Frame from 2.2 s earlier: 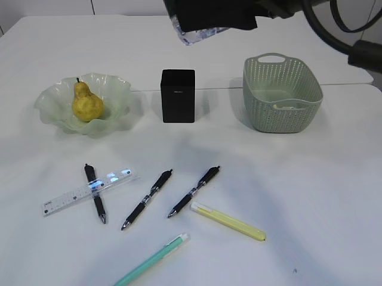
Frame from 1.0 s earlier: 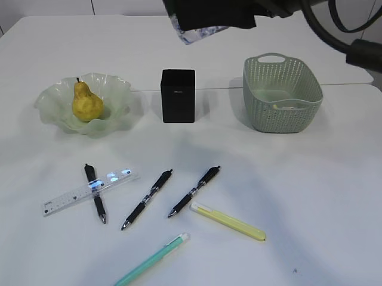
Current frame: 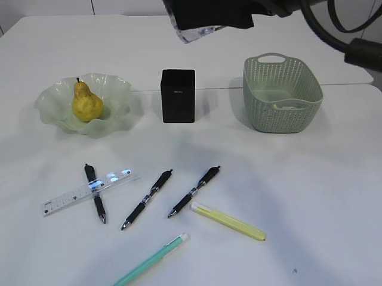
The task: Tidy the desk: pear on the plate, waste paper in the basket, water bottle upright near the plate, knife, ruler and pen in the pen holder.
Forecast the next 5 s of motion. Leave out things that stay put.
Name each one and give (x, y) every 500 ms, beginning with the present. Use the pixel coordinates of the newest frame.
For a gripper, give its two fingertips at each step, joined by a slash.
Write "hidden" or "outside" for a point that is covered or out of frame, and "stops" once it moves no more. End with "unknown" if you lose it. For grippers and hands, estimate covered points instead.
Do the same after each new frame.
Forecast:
clear water bottle with green label: (191, 10) (191, 11) (186, 12) (169, 11) (120, 10) (88, 22) (71, 31) (54, 41) (33, 58) (20, 73) (20, 89)
robot's left gripper: outside outside outside outside outside outside outside (43, 11)/(62, 15) (33, 42)/(52, 45) (14, 55)/(35, 57) (14, 80)/(34, 78)
robot's right gripper: (180, 18)/(204, 11) (178, 17)/(205, 10) (176, 7)/(205, 1) (184, 14)/(212, 3) (190, 17)/(217, 3) (193, 21)/(220, 5) (195, 24)/(221, 7) (195, 24)/(221, 7) (197, 26)/(223, 8) stops

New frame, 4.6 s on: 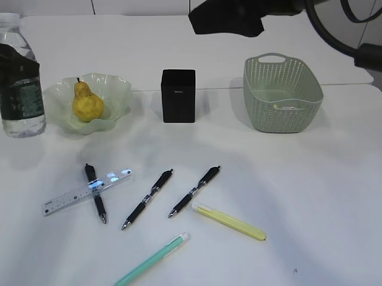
clear water bottle with green label: (17, 77) (21, 93) (12, 97) (7, 103) (13, 119) (16, 128) (11, 125) (19, 123) (32, 122) (40, 123) (40, 127)
robot's left gripper: (13, 61)/(34, 63) (12, 77)/(32, 74) (5, 82)/(26, 87) (1, 83)/(22, 93) (11, 104)/(32, 106) (17, 114)/(36, 120) (3, 115)/(25, 115) (7, 94)/(28, 94) (24, 107)/(44, 108) (34, 110)/(52, 112) (37, 112)/(56, 114)
robot's right gripper: (197, 27)/(223, 9) (197, 28)/(222, 10) (197, 29)/(222, 11) (197, 29)/(222, 11) (197, 29)/(222, 11) (197, 29)/(222, 11) (197, 29)/(222, 11) (197, 29)/(222, 11) (199, 33)/(223, 13) (201, 36)/(225, 15) (202, 36)/(226, 15)

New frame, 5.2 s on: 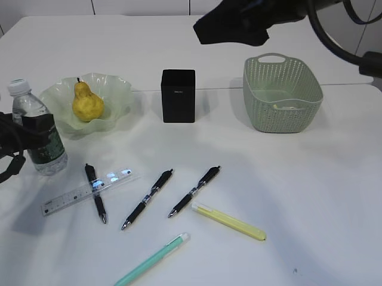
robot's left gripper: (30, 117)/(49, 118) (28, 117)/(47, 119) (27, 118)/(47, 120) (26, 118)/(48, 120) (22, 117)/(50, 120) (19, 130)/(49, 132) (18, 126)/(48, 129) outside/(33, 99) outside/(19, 67) outside/(2, 42) outside/(18, 45)
robot's right gripper: (202, 36)/(226, 15) (202, 37)/(226, 16) (202, 37)/(226, 16) (202, 37)/(226, 16) (202, 38)/(226, 17) (202, 38)/(226, 17) (202, 38)/(225, 17) (202, 38)/(225, 17) (202, 38)/(225, 17) (201, 41)/(225, 19) (201, 46)/(224, 25)

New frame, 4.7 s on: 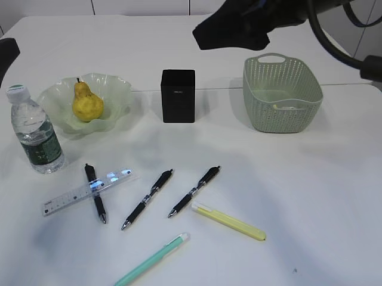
robot's left gripper: outside/(11, 47) outside/(17, 30) outside/(26, 19) (7, 34)/(37, 39) (16, 40)/(44, 42) (22, 22)/(48, 20) (3, 0)/outside outside outside outside (11, 15)/outside
robot's right gripper: (201, 42)/(225, 20) (201, 46)/(224, 25) (207, 59)/(229, 38) (211, 71)/(232, 50) (213, 76)/(233, 56) (222, 90)/(241, 68) (235, 105)/(254, 83) stops

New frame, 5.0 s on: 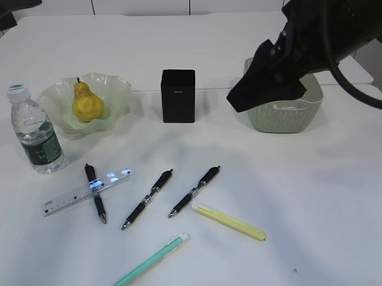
robot's left gripper: (11, 16)/outside (20, 29)/(41, 16) (27, 52)/(50, 44) (21, 58)/(46, 52) (12, 55)/(36, 49) outside/(22, 38) outside/(11, 65) outside/(19, 79) (1, 97)/(29, 93) (11, 113)/(38, 108) (18, 139)/(44, 134)
robot's right gripper: (236, 105)/(255, 84) (236, 105)/(255, 84) (236, 107)/(256, 86) (238, 111)/(257, 90) (240, 119)/(260, 99) (240, 119)/(260, 99) (240, 119)/(260, 99) (256, 127)/(276, 106) (265, 157)/(285, 137) (256, 194)/(274, 172) (249, 214)/(265, 188)

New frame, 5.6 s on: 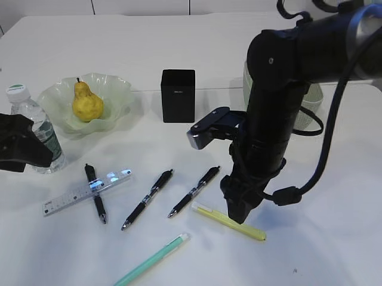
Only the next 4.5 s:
yellow utility knife: (229, 221) (229, 221) (229, 221) (229, 221) (229, 222) (229, 224) (226, 210) (215, 163) (204, 118) (197, 85)
robot's left gripper: (26, 164)/(47, 159) (32, 172)/(52, 167) (26, 177)/(46, 174) stops
robot's right gripper: (238, 218)/(255, 194) (214, 213)/(230, 187) (212, 222)/(227, 196) (204, 227)/(217, 203) (207, 232)/(218, 211) (210, 224)/(214, 215) (214, 225)/(217, 219) (197, 182)/(201, 177) (190, 112)/(194, 108) (184, 74)/(189, 71)

